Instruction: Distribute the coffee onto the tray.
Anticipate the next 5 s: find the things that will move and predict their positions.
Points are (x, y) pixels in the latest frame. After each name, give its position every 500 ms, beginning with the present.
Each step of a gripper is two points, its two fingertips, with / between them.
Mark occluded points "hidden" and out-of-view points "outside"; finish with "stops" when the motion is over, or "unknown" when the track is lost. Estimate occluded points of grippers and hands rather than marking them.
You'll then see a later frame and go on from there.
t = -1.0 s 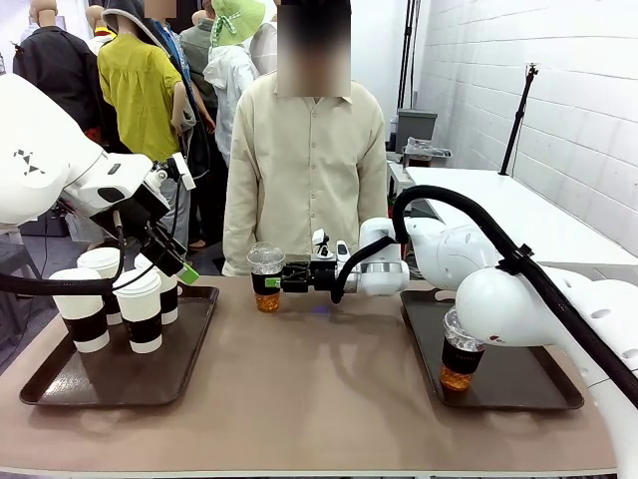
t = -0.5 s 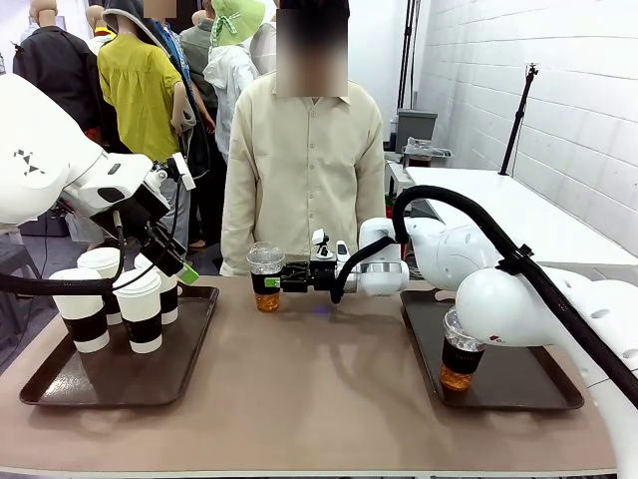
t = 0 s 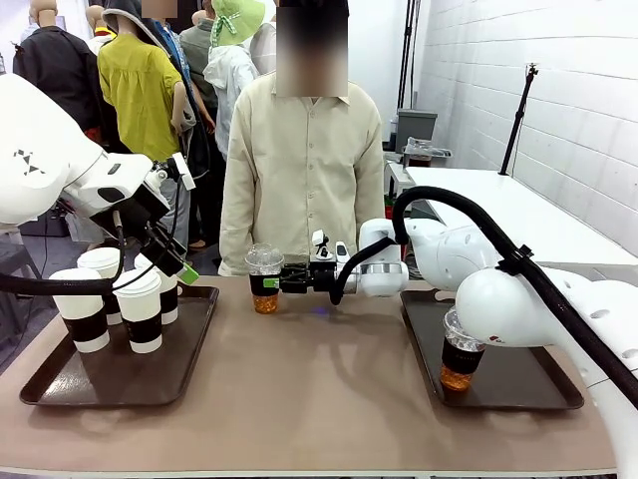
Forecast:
iced coffee cup: (264, 278) (266, 277) (307, 266) (348, 255) (384, 248) (403, 258) (421, 268) (425, 274) (429, 285) (432, 291) (434, 292)
robot's right gripper: (268, 273)/(266, 281) (270, 271)/(268, 278) (303, 241)/(302, 247) (353, 239)/(353, 243) (388, 250)/(389, 256) (415, 263)/(416, 270) (420, 266)/(421, 273) (423, 271)/(424, 278) (430, 283)/(431, 290) (432, 289)/(434, 297) (433, 289)/(435, 298)

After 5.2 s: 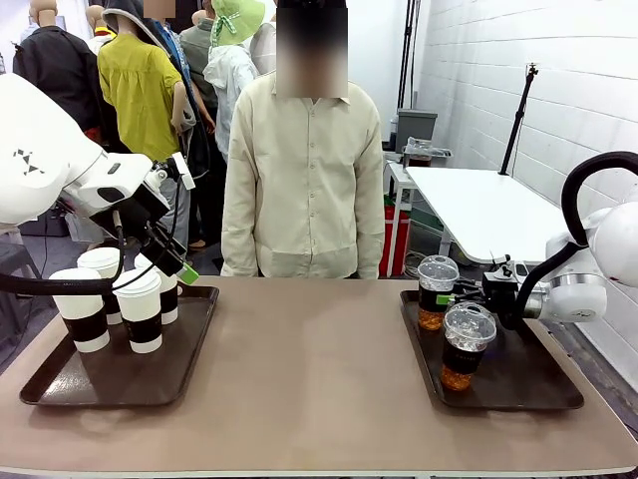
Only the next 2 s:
robot's right gripper: (434, 288)/(438, 299) (438, 288)/(442, 301) (448, 293)/(452, 305) (454, 296)/(458, 308) (454, 296)/(458, 308)

